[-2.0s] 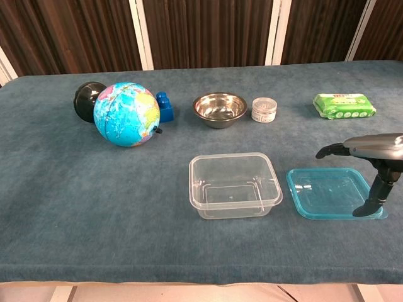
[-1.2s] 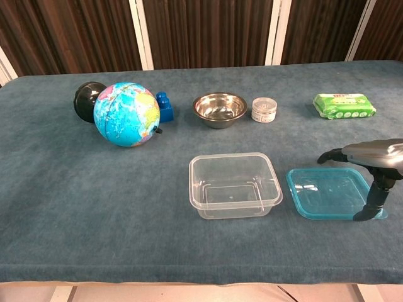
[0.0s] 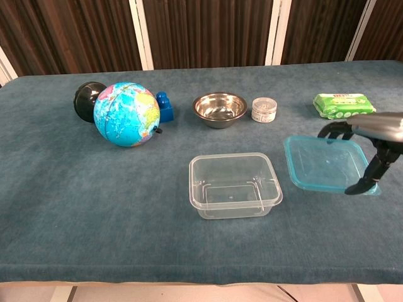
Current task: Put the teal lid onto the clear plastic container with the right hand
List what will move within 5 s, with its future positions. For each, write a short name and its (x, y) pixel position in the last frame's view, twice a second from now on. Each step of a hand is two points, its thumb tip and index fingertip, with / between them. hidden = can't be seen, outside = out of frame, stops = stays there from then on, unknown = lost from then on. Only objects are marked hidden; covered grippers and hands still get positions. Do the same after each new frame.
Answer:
teal plastic lid: (329, 165) (288, 142) (246, 165) (246, 169) (242, 173) (237, 176) (237, 178) (238, 179) (237, 180) (235, 179) (234, 178)
right robot hand: (345, 192)/(318, 138) (307, 171)/(278, 115) (263, 197)/(240, 137) (261, 200)/(239, 141) (256, 203)/(235, 145) (251, 206)/(230, 148) (251, 207)/(231, 149) (251, 208)/(232, 151) (256, 208)/(235, 148) (263, 203)/(237, 140) (253, 188)/(231, 140)

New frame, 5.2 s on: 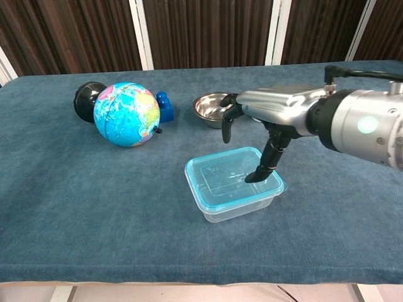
right robot hand: (246, 181)/(226, 142) (222, 190)/(207, 154) (215, 194)/(203, 159) (215, 199)/(202, 165) (214, 200)/(203, 167) (213, 200)/(202, 168) (213, 200)/(203, 168) (213, 201)/(203, 169) (213, 202)/(204, 170) (216, 201)/(206, 169) (258, 158)/(234, 109)

